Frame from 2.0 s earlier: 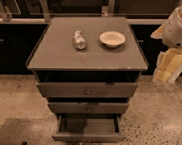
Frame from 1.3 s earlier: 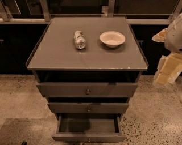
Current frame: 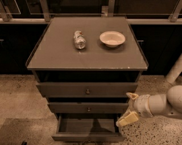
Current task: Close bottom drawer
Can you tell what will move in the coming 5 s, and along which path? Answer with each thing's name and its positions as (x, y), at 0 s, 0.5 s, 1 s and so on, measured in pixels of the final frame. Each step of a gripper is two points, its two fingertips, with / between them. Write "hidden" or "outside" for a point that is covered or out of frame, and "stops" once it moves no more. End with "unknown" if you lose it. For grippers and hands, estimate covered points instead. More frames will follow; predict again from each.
robot gripper with yellow fingers: (127, 94)/(117, 125) (127, 97)/(116, 126) (127, 103)/(114, 130) (121, 111)/(111, 132) (114, 118)/(109, 128) (113, 119)/(110, 126) (112, 121)/(111, 123) (113, 122)/(112, 124) (112, 124)/(111, 126) (109, 130)/(108, 132) (107, 132)/(107, 134)

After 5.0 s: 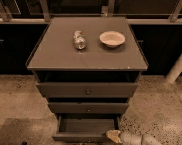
gray wooden drawer with knob: (89, 127) (89, 127) (89, 127) (89, 125) (89, 121) (89, 118) (89, 114) (89, 113) stops
robot gripper with yellow fingers: (107, 132)/(107, 134) (105, 137)/(104, 139) (104, 139)/(103, 141) (104, 137)/(104, 139) (106, 132)/(106, 134) (108, 128)/(107, 129) (107, 123)/(107, 124) (106, 121)/(105, 122) (105, 122)/(104, 123) (106, 130)/(105, 131) (105, 131)/(104, 132)

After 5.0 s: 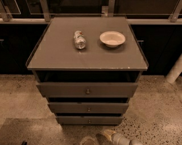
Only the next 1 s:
robot gripper with yellow fingers: (105, 131)/(104, 132) (109, 129)/(102, 135) (113, 127)/(99, 139)

